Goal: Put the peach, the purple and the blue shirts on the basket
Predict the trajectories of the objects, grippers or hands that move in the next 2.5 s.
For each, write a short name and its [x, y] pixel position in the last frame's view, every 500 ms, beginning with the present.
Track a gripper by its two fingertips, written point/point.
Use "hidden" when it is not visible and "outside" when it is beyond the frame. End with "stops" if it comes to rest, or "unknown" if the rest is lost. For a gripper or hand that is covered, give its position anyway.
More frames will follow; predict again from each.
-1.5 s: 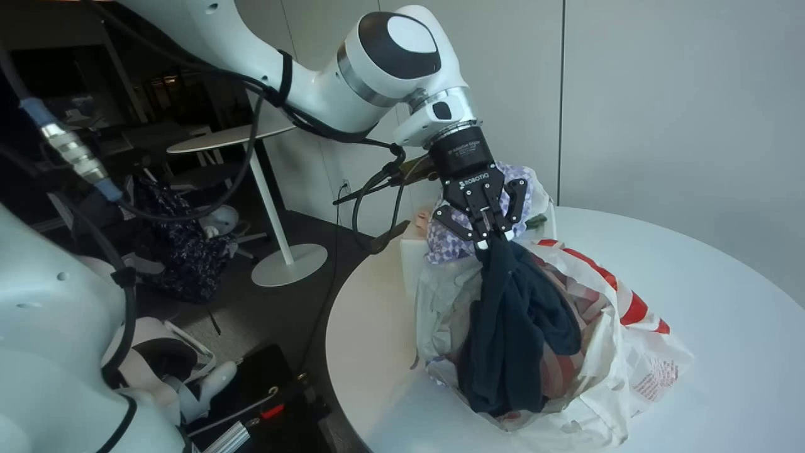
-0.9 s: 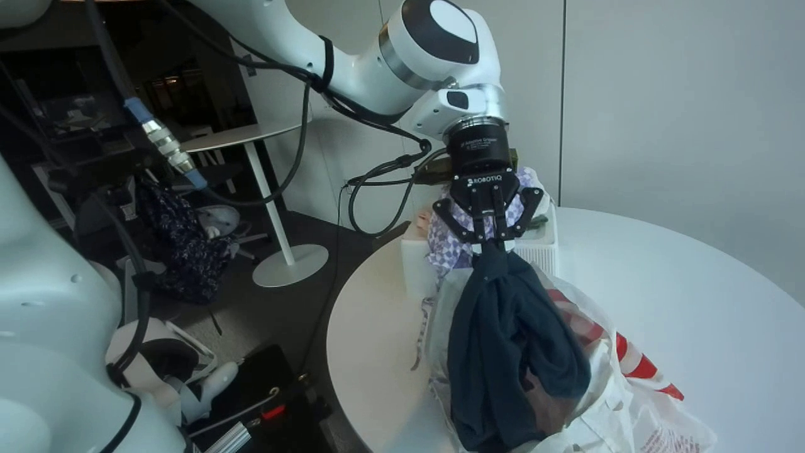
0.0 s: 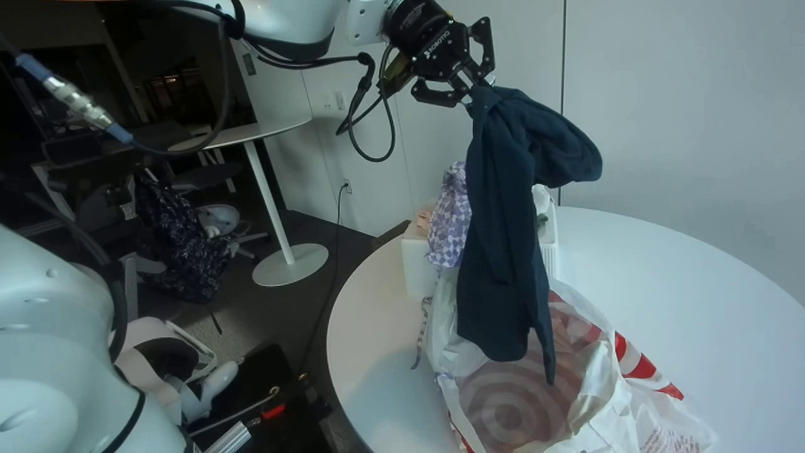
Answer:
dark blue shirt: [512, 214] [506, 161] [489, 128] [488, 171] [487, 188] [486, 206]
gripper: [485, 111]/[493, 103] [469, 57]/[474, 49] [461, 36]/[462, 29] [471, 102]/[473, 97] [471, 179]/[473, 175] [462, 205]/[467, 198]

